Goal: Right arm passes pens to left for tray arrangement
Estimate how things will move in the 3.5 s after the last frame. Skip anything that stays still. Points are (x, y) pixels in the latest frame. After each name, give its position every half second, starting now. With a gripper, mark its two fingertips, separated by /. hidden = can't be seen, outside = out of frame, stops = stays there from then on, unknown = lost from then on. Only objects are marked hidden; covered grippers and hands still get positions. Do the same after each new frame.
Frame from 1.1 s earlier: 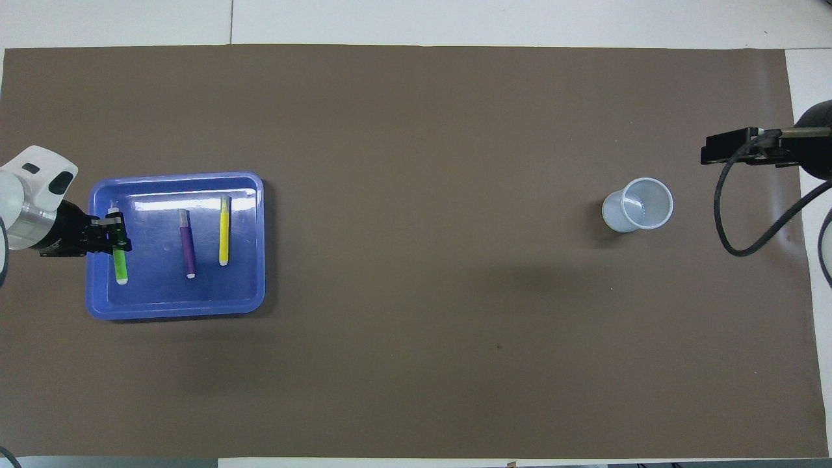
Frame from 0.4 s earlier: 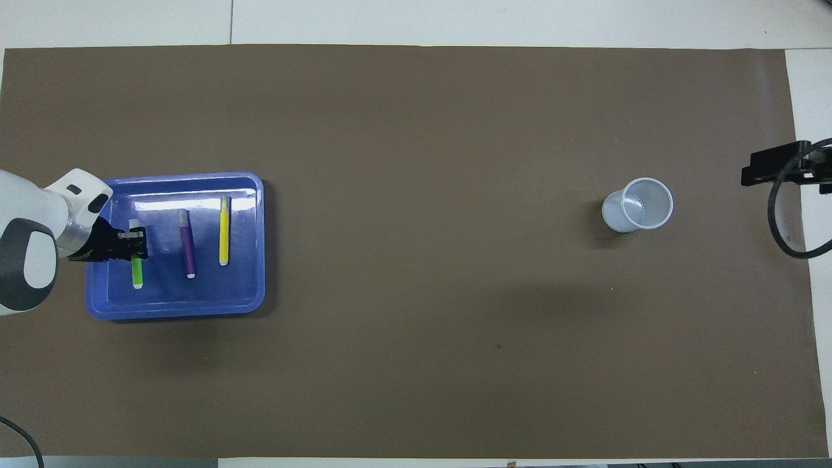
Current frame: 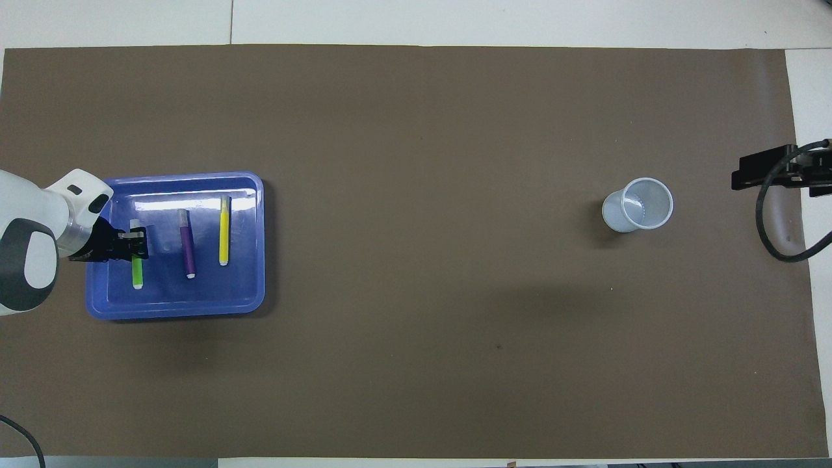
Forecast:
robot's left gripper: (143, 252)/(133, 255) (156, 246)/(112, 257) (155, 240)/(108, 252) (161, 238)/(115, 248) (173, 236)/(127, 244) (189, 221)/(137, 229) (142, 239)/(74, 251) (151, 227)/(82, 237)
robot's right gripper: (820, 188)/(744, 181) (816, 190)/(742, 183) (808, 196)/(735, 189) stops

